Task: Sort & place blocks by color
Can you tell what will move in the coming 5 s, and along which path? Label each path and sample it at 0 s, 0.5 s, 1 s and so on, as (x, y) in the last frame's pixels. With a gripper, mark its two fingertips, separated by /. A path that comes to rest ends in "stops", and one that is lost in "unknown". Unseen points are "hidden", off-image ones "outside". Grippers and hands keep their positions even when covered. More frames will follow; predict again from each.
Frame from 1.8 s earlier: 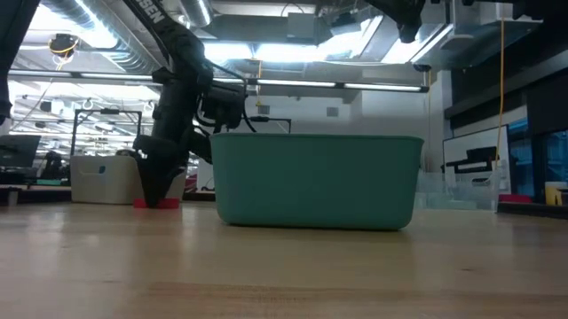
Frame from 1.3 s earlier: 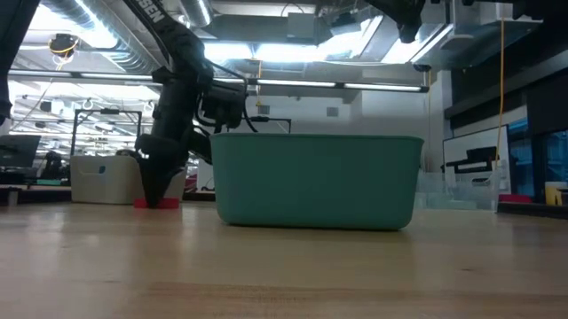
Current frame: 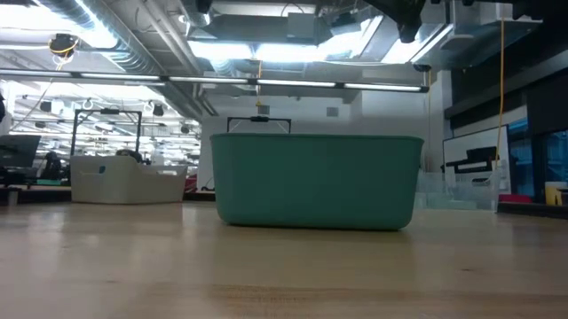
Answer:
robot's left gripper: outside outside outside (304, 57)/(306, 44) (299, 157)/(301, 152) (287, 195)/(288, 194) (284, 198)/(285, 196) (273, 188)/(275, 181) (289, 2)/outside outside outside

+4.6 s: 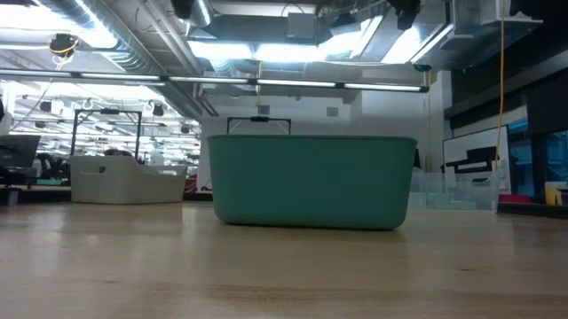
robot's left gripper: outside outside outside outside outside outside outside outside outside outside (134, 27)/(117, 11)
robot's right gripper: outside outside outside outside outside outside stops

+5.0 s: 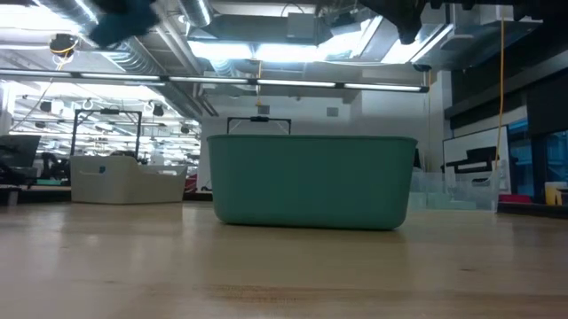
blue block: (123, 23) (194, 12) (224, 4) (230, 3) (208, 69) (146, 147) hidden hidden hidden hidden hidden
robot's left gripper: (134, 27)/(117, 11) (222, 18)/(220, 1) (232, 1)/outside (232, 3)/outside (214, 75)/(220, 70) (142, 153)/(151, 155) (122, 177)/(132, 179) (122, 178)/(135, 181) (142, 160)/(155, 160) (210, 24)/(216, 13) outside

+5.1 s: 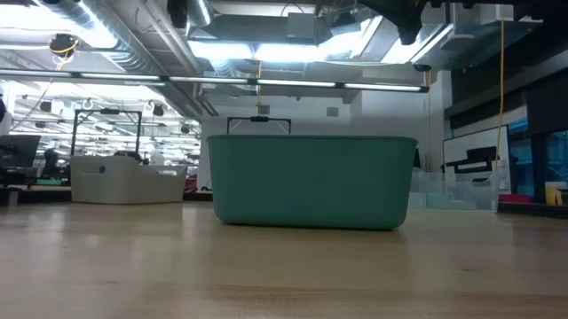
robot's left gripper: outside outside outside outside (142, 9)/(142, 9) (148, 51)/(148, 51) (149, 56)/(149, 56) stops
robot's right gripper: outside/(359, 2) outside/(359, 1) outside/(359, 1) outside/(359, 2) outside/(359, 2) outside/(359, 3) outside outside outside outside (477, 13)/(477, 13)

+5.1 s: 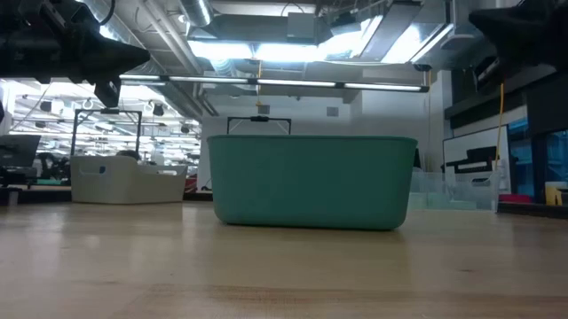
robot's left gripper: (149, 57)/(149, 57) (149, 56)/(149, 56) (149, 56)/(149, 56) (149, 57)/(149, 57) (142, 75)/(142, 75) stops
robot's right gripper: (475, 20)/(475, 20) (473, 34)/(473, 34) (469, 77)/(469, 77) (471, 75)/(467, 78) (476, 69)/(472, 73) stops

